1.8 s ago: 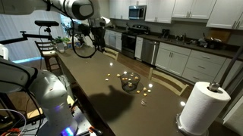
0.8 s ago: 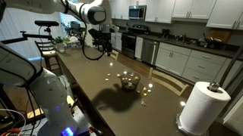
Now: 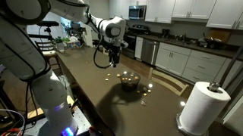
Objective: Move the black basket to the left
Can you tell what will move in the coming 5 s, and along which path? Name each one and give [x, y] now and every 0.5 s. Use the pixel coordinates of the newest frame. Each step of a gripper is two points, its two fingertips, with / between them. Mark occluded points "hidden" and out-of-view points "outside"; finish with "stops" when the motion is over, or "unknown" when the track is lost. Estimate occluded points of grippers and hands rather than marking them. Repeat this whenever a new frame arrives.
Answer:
black mesh basket: [130, 82] [130, 82] [130, 82] [130, 82] [130, 82] [130, 82] [129, 81] [125, 80] [121, 80] [115, 79] [111, 76]
gripper: [114, 67]/[110, 62] [118, 73]/[113, 69] [119, 75]/[114, 70] [126, 80]/[120, 75] [130, 83]/[124, 78] [130, 86]/[125, 81] [129, 86]/[126, 83] [129, 84]/[128, 83] [128, 81]/[128, 81] [123, 79]/[123, 79] [121, 76]/[120, 76]

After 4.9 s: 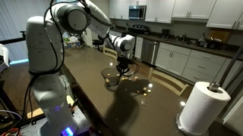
black mesh basket: [111, 77] [112, 75] [112, 71] [112, 69] [112, 68] [111, 67] [110, 66] [111, 65] [112, 65] [114, 67] [114, 67]
gripper: [121, 77]/[121, 77] [122, 73]/[121, 73] [123, 69]/[122, 69] [122, 67]/[121, 67] [120, 67]/[120, 67] [118, 67]/[118, 67] [117, 67]/[117, 67] [117, 65]/[117, 65] [119, 66]/[119, 66] [120, 68]/[120, 68] [122, 67]/[119, 65]

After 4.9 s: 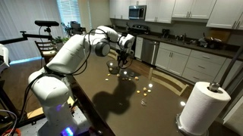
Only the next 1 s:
gripper: [122, 67]/[119, 65] [125, 64]/[119, 62] [131, 61]/[124, 60]

